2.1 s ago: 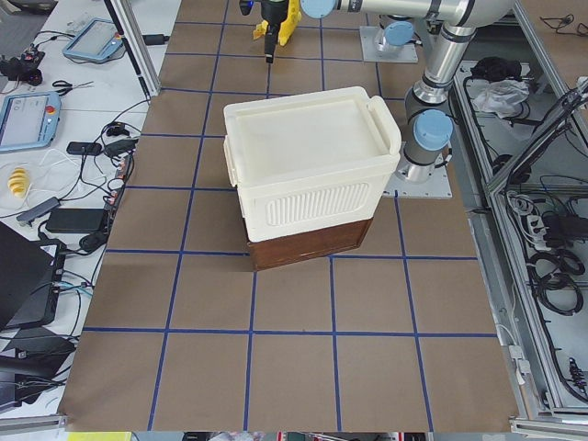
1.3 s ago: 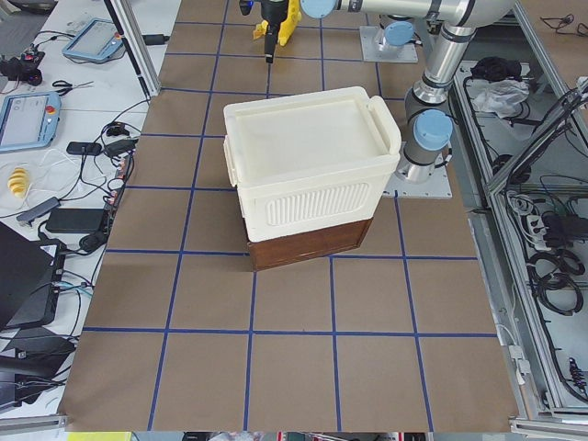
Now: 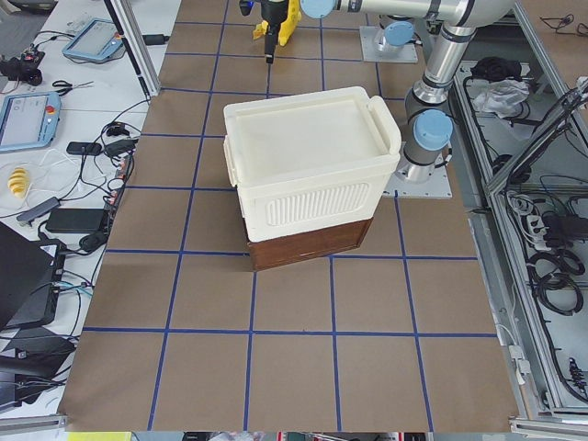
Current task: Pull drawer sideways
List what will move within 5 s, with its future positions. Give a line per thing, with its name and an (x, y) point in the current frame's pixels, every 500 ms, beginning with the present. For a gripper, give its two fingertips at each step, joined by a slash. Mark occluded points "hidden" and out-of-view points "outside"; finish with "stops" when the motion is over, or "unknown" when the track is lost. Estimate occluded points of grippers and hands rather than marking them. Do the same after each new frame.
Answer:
black robot gripper: (269, 63)/(269, 59) (279, 90)/(279, 83) (284, 114)/(285, 106) (279, 133)/(283, 126) (274, 152)/(281, 147) (273, 159)/(282, 157) (273, 162)/(282, 160) stops

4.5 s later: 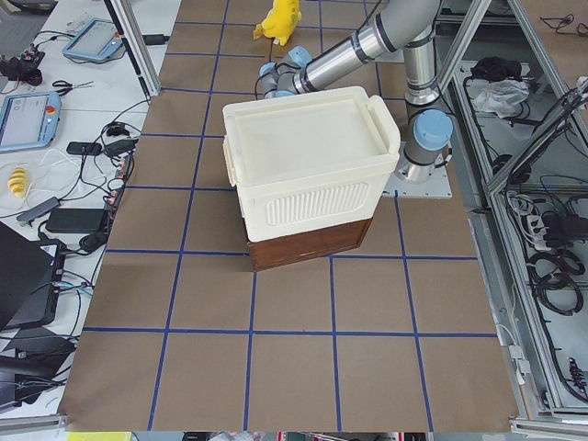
black robot gripper: (274, 164)/(279, 164) (273, 163)/(279, 162) (273, 161)/(279, 160) (273, 158)/(278, 157) (272, 148)/(277, 148) (271, 139)/(277, 138) (272, 128)/(277, 127) (272, 120)/(279, 119) (272, 114)/(281, 113) (271, 107)/(281, 105) (268, 98)/(279, 96)

